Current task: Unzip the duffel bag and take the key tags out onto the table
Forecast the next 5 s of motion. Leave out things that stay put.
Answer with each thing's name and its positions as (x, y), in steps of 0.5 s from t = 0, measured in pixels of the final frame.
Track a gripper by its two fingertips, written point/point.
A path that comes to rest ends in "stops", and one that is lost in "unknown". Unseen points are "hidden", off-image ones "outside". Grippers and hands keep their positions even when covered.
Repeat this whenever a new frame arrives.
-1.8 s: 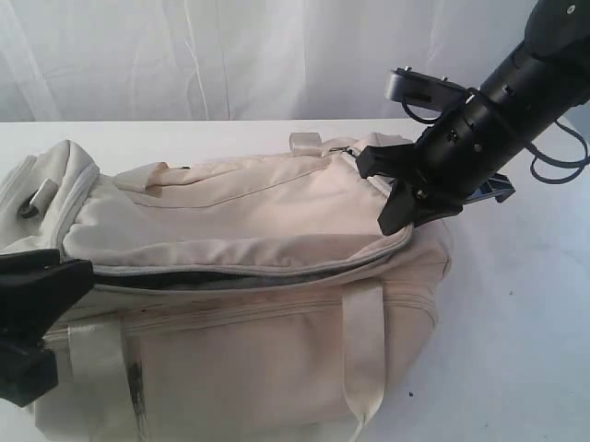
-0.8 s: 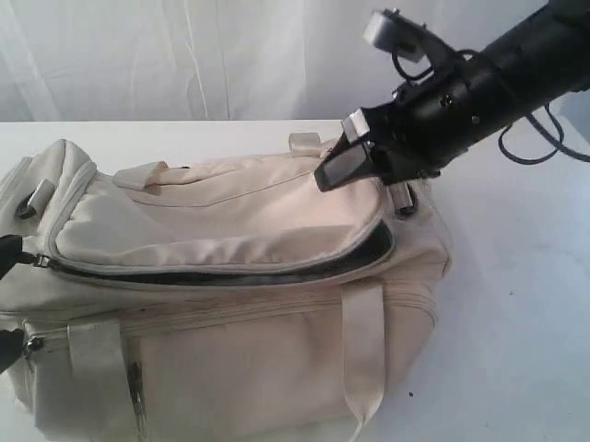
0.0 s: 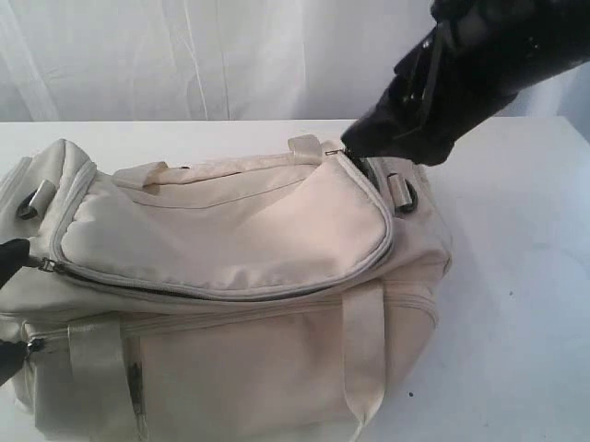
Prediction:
left gripper: (26, 352)/(29, 247) (26, 352)/(28, 249) (24, 340)/(26, 249) (46, 284)/(45, 213) (85, 200)/(78, 155) (75, 144)/(70, 121) (27, 187)/(29, 168) (38, 261)/(38, 228) (45, 257)/(49, 214) (52, 233)/(54, 207) (58, 210)/(59, 200)
right gripper: (351, 154)/(344, 140) (153, 357)/(112, 311) (128, 380)/(121, 349) (118, 393)/(127, 368) (118, 400)/(131, 376) (117, 405)/(133, 383) (115, 409)/(133, 387) stops

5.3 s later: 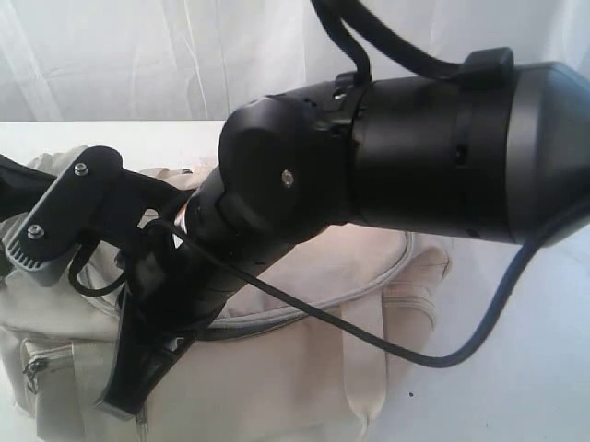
beige duffel bag: (219, 285) (219, 285) (219, 285) (219, 285) (219, 285) (219, 285) (219, 285) (219, 278) (219, 253) (219, 257) (219, 260)
left gripper: (72, 192)/(73, 183) (88, 144)/(89, 136) (73, 98)/(77, 87) (75, 191)/(77, 177) (76, 191)/(79, 176) (78, 183)/(82, 168) (81, 180)/(85, 165) (81, 181)/(85, 165) (82, 183)/(86, 166) stops
right gripper: (114, 410)/(133, 387) (115, 401)/(134, 378) (124, 416)/(138, 393) (214, 390)/(180, 327) (233, 399)/(213, 351) (243, 376)/(230, 322) (224, 368)/(230, 322) (234, 199)/(234, 166) (252, 98)/(259, 73) (264, 102)/(258, 74) (275, 109)/(253, 75)

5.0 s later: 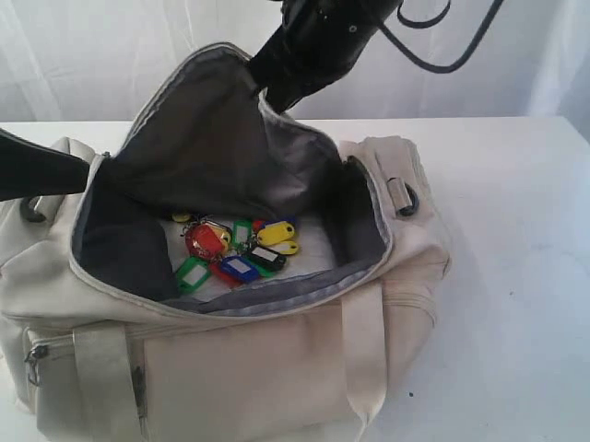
beige duffel bag: (219, 260) (219, 267) (219, 273) (219, 273) (219, 270) stops
bunch of colorful key tags: (235, 250) (235, 250) (235, 250) (235, 250) (235, 250) (235, 250) (235, 250) (236, 248) (237, 247) (240, 240) (249, 225)
left gripper: (85, 184)/(89, 167) (85, 183)/(89, 165) (91, 178)/(93, 160) (144, 161)/(142, 143) (183, 137)/(186, 125) (98, 109)/(101, 96) (41, 78)/(43, 61) (44, 100)/(47, 82) (48, 122)/(50, 103) (51, 135)/(53, 115) (52, 135)/(54, 115)
right gripper: (275, 109)/(253, 75) (307, 117)/(294, 98) (333, 120)/(328, 111) outside (318, 88)/(303, 56) (316, 154)/(293, 106) (287, 159)/(265, 132) (249, 220)/(231, 194) (212, 280)/(196, 257) (191, 307)/(184, 285) (197, 285)/(205, 260)

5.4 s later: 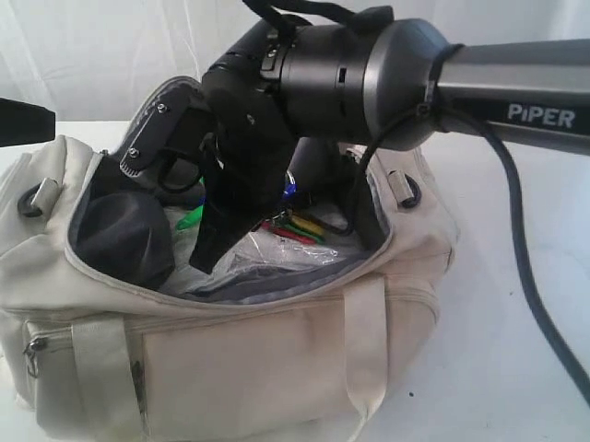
bunch of colorful key tags: (255, 212) (253, 235) (262, 241) (261, 242) (265, 224) (288, 141) (433, 95) (545, 218) (506, 290) (481, 309) (476, 315)
left gripper: (53, 134)/(55, 114) (54, 134)/(56, 113) (55, 131)/(56, 110) (56, 132)/(57, 110) (56, 132)/(57, 110) (56, 132)/(57, 110) (57, 133)/(58, 111) (58, 133)/(59, 112) (58, 134)/(59, 112) (58, 134)/(59, 112) (42, 155)/(44, 133)
right gripper: (201, 268)/(221, 239) (182, 271)/(203, 247) (164, 256)/(189, 245) (200, 231)/(217, 230) (160, 176)/(224, 193) (169, 83)/(235, 99) (324, 23)/(376, 49) (450, 163)/(504, 178) (430, 238)/(480, 257) (409, 247)/(451, 280) (456, 212)/(475, 229)

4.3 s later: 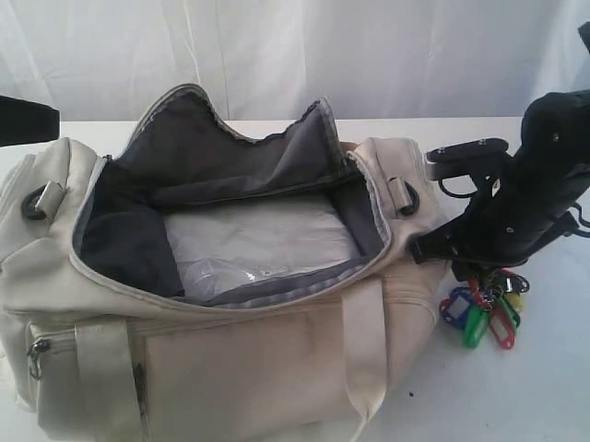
bunch of colorful key tags: (485, 306) (476, 315) stops
left gripper: (58, 134)/(59, 112) (58, 134)/(59, 112) (18, 187)/(20, 164) (9, 184)/(10, 161) (11, 193)/(12, 167) outside outside (56, 440)/(50, 429) outside outside outside
right gripper: (415, 251)/(461, 274) (399, 240)/(437, 288) (540, 170)/(532, 140) (586, 108)/(583, 78) outside outside outside outside outside outside outside

